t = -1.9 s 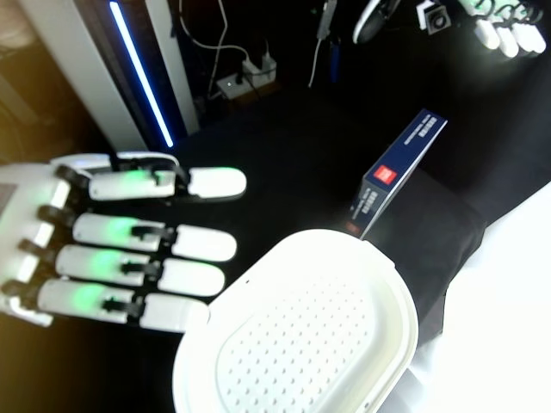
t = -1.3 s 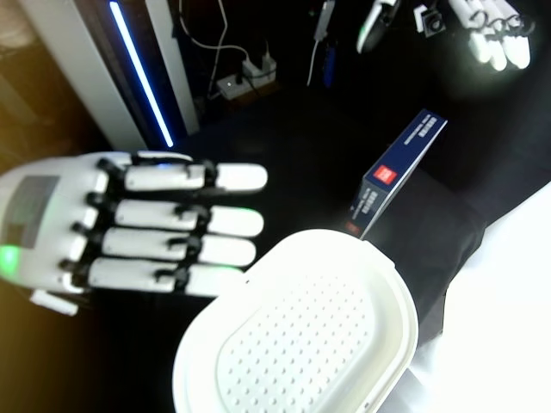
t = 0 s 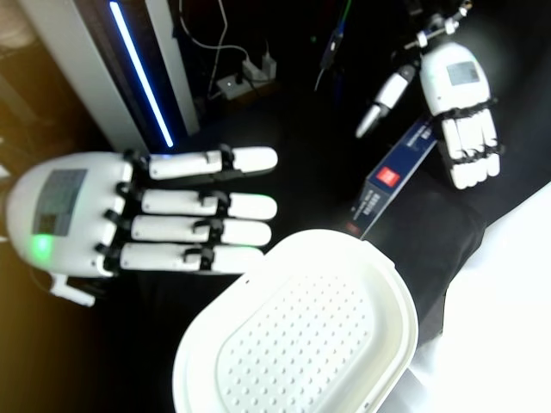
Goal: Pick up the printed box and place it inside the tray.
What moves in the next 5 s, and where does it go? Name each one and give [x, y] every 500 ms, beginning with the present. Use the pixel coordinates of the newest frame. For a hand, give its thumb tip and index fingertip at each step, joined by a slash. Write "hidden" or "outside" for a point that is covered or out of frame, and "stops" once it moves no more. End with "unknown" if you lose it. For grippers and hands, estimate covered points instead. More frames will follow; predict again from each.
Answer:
printed calculator box: [394, 176] [378, 171] [373, 159] [381, 108] [357, 96] [345, 108] [318, 134] [298, 132] [297, 128] [295, 124] [291, 135]
left robot hand: [212, 169]/[277, 157] [212, 169]/[276, 157] [208, 168]/[274, 159] [188, 108]/[238, 72] [232, 99]/[292, 72] [250, 92]/[319, 87] [257, 107]/[321, 112] [266, 132]/[341, 147] [262, 128]/[328, 144] [258, 125]/[315, 141] [254, 132]/[303, 151]
right robot hand: [358, 136]/[461, 188] [393, 126]/[427, 168] [390, 117]/[411, 163] [398, 67]/[420, 120] [398, 65]/[402, 120] [386, 76]/[389, 136] [350, 95]/[362, 161] [337, 98]/[343, 167] [323, 81]/[363, 148] [309, 64]/[383, 129] [304, 51]/[401, 115]

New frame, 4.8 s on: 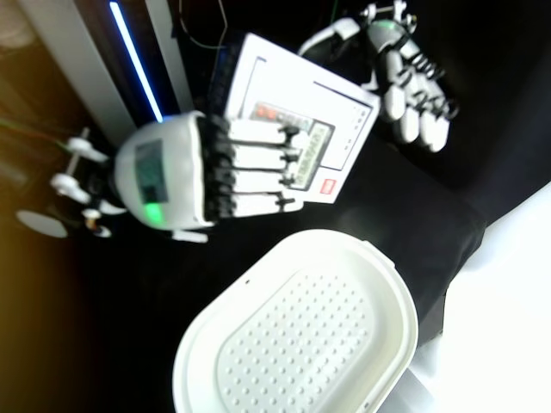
printed calculator box: [294, 121] [285, 155] [276, 189] [257, 242] [238, 296] [236, 315] [235, 314] [265, 328] [282, 344] stops
left robot hand: [256, 123]/[307, 139] [251, 145]/[297, 168] [246, 168]/[287, 197] [239, 206]/[275, 247] [230, 253]/[264, 305] [238, 252]/[292, 331] [248, 232]/[325, 303] [246, 225]/[336, 319] [245, 218]/[336, 313] [219, 164]/[301, 206] [156, 120]/[211, 104]
right robot hand: [300, 53]/[395, 118] [309, 48]/[411, 110] [318, 42]/[426, 102] [325, 42]/[435, 98] [325, 45]/[431, 102] [322, 49]/[426, 108] [320, 57]/[412, 120] [320, 60]/[410, 124] [321, 60]/[411, 122] [323, 36]/[426, 69] [311, 16]/[428, 15]

